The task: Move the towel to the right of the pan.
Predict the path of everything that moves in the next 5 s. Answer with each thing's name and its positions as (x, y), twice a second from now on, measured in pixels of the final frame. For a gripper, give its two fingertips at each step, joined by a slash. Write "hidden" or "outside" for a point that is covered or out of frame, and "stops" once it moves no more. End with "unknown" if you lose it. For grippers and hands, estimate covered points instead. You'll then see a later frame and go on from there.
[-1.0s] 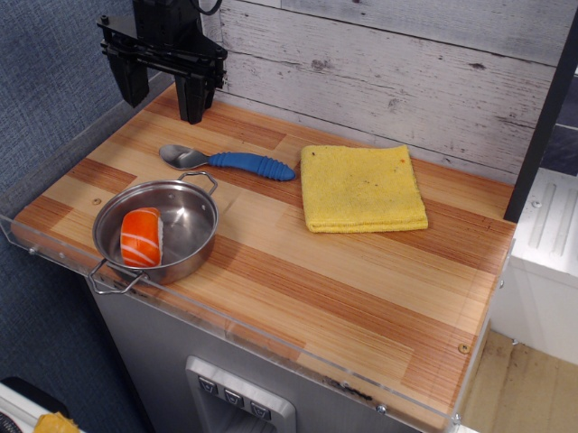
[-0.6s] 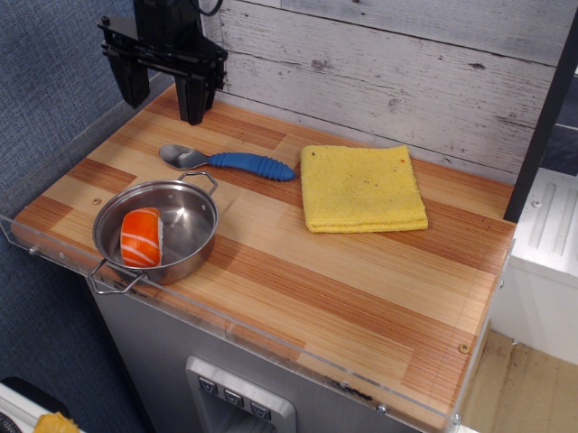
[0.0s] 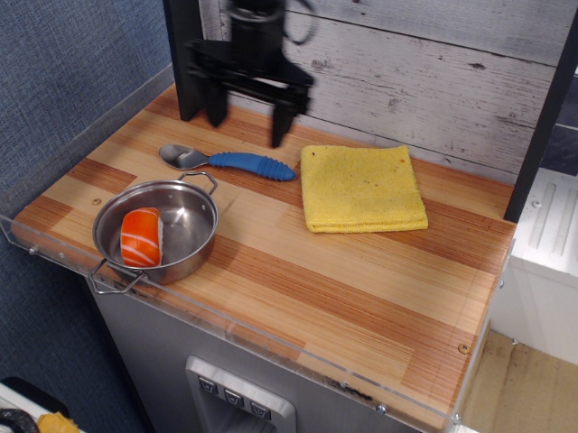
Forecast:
yellow folded towel: (360, 189) (360, 189) (360, 189) (362, 190) (364, 196) (371, 229) (354, 266) (344, 287) (335, 304) stops
black robot gripper: (216, 126)/(275, 146) (305, 155)/(367, 170) (336, 180)/(397, 193) (338, 189)/(397, 202) (341, 198)/(397, 215) (348, 225)/(399, 253) (329, 262)/(381, 296) (320, 282)/(372, 320) (312, 295)/(363, 335) (313, 262)/(369, 302) (321, 215)/(380, 253)

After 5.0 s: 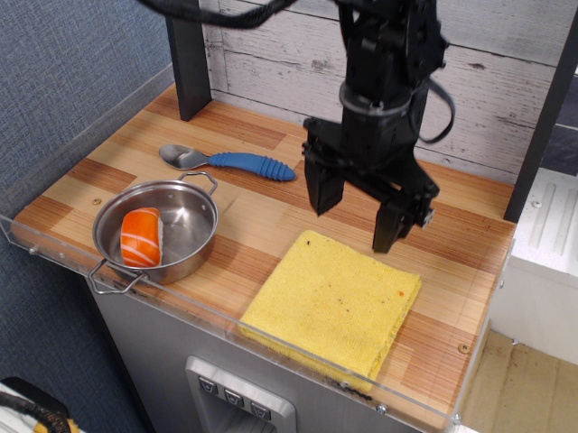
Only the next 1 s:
black robot gripper: (321, 215)/(380, 253) (385, 190)/(453, 231) (440, 201)/(515, 250)

